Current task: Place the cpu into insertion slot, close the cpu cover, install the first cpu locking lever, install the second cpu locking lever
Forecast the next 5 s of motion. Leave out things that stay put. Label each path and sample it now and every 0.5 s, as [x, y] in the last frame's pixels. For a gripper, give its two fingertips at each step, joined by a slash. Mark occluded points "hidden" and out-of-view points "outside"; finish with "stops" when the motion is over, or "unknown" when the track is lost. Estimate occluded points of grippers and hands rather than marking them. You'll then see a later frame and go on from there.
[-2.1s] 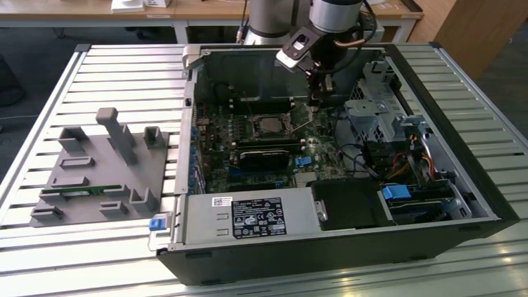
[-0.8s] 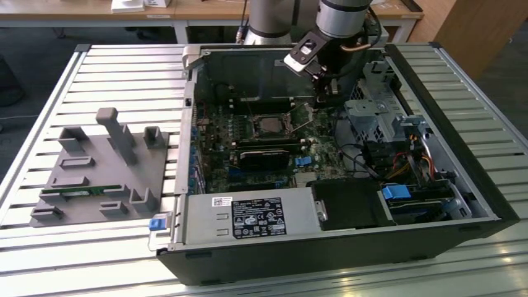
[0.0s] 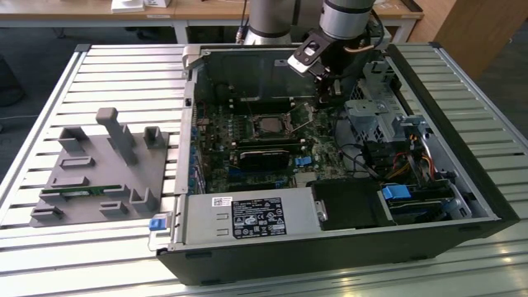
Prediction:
gripper: [319, 113]/[319, 113] [319, 114]/[319, 114] [318, 116]/[318, 116] [316, 116]/[315, 116] [314, 116]/[314, 116] [313, 116]/[313, 116] [313, 116]/[313, 116] [311, 116]/[311, 116] [310, 116]/[310, 116] [308, 116]/[308, 116] [306, 117]/[306, 116]

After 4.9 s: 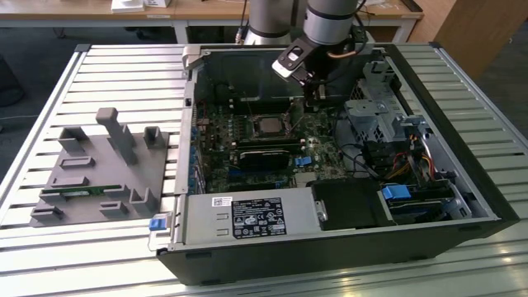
metal cpu locking lever: [297, 122] [295, 122] [294, 121] [292, 121] [291, 120] [291, 120] [290, 120] [290, 120] [289, 120] stops
gripper: [306, 117]/[306, 116] [304, 117]/[303, 117] [300, 117]/[300, 117] [297, 118]/[297, 117] [296, 118]/[296, 118] [295, 118]/[294, 118] [294, 118]/[294, 118] [293, 118]/[293, 118] [292, 119]/[292, 119] [289, 121]/[289, 121] [284, 122]/[284, 122]

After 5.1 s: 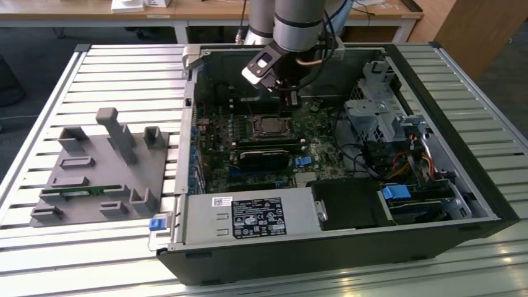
gripper: [284, 122]/[284, 122] [278, 122]/[278, 122] [274, 122]/[274, 122] [272, 123]/[272, 122] [271, 123]/[271, 123] [271, 123]/[271, 122] [271, 121]/[271, 121] [271, 120]/[271, 120] stops

